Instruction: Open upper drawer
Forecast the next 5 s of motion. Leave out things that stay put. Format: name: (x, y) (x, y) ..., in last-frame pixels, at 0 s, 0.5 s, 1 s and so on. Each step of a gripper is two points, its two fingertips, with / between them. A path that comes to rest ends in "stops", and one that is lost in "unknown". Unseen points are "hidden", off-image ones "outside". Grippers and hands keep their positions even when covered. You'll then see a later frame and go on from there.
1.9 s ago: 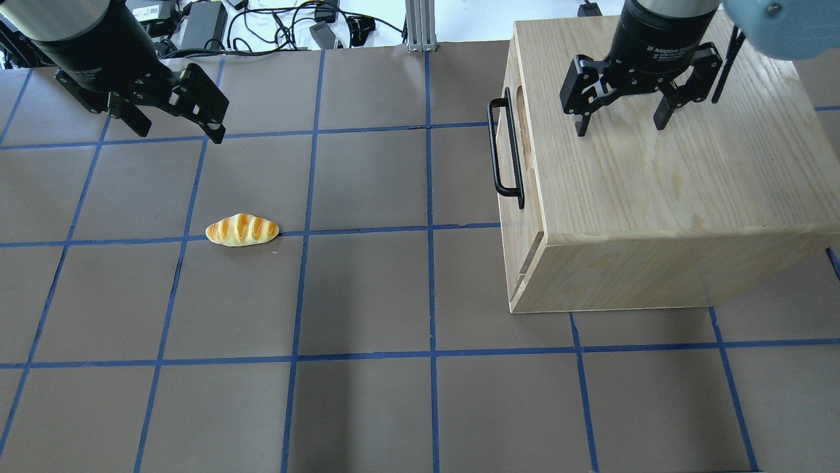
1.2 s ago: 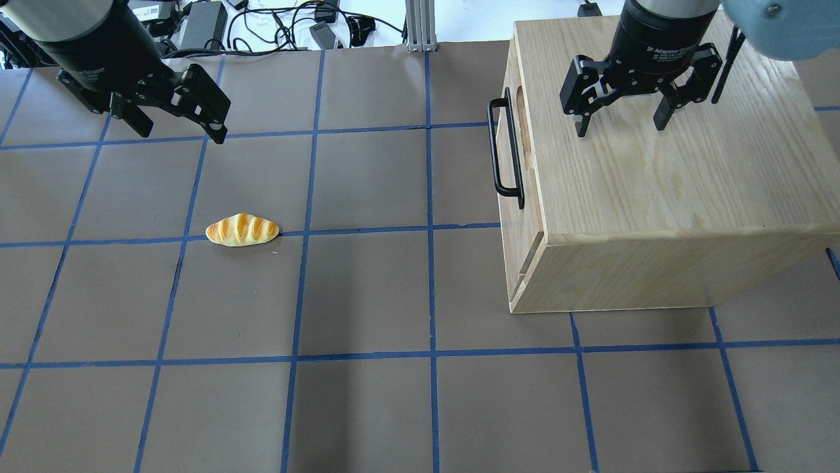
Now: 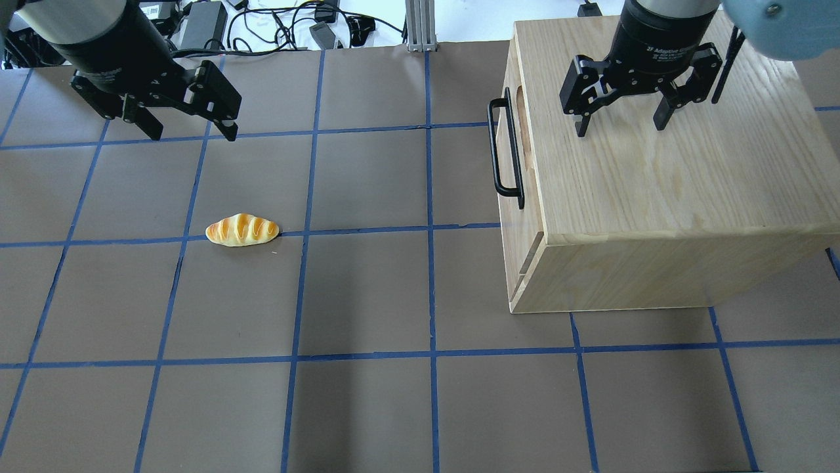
robot's left gripper: (202, 138)/(270, 132) (301, 149)/(363, 131) (366, 147)/(421, 120) (409, 148)/(460, 117) (430, 144)/(481, 110) (452, 152)/(504, 118) (457, 152)/(508, 120) (454, 150)/(505, 122) (450, 159)/(501, 134) (448, 165)/(499, 142) (447, 165)/(498, 145)

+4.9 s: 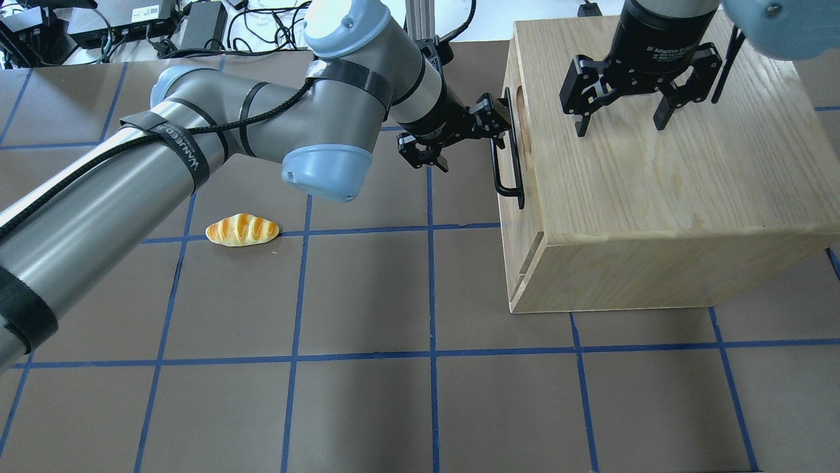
wooden upper drawer with black handle: (640, 160) (632, 161) (606, 162) (588, 162) (571, 163) (561, 163) (550, 163) (539, 164) (527, 164) (516, 164) (514, 164)
robot's left gripper: (448, 166)/(499, 144) (442, 163)/(494, 145) (415, 157)/(467, 142) (392, 151)/(442, 133) (375, 146)/(425, 128) (367, 144)/(417, 126) (353, 146)/(403, 128) (342, 143)/(392, 126) (333, 142)/(382, 126) (320, 138)/(369, 122) (307, 131)/(359, 116)

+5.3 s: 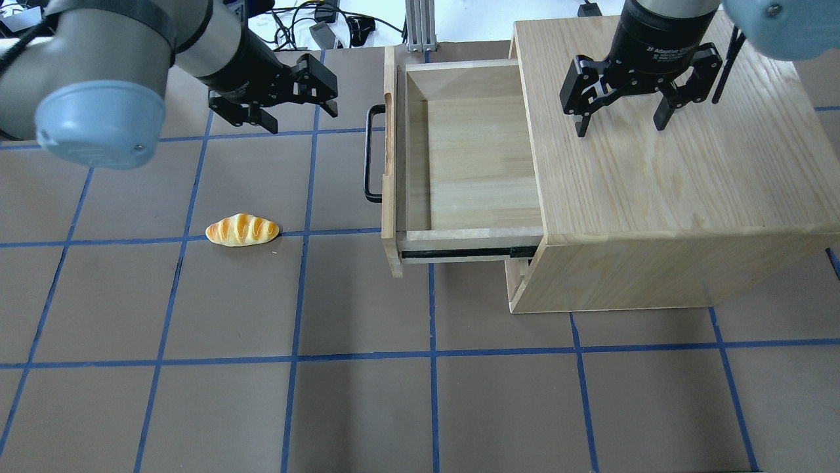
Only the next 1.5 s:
robot's left gripper: (276, 127)/(331, 112) (194, 131)/(259, 123) (166, 139)/(237, 134) (151, 147)/(225, 143)

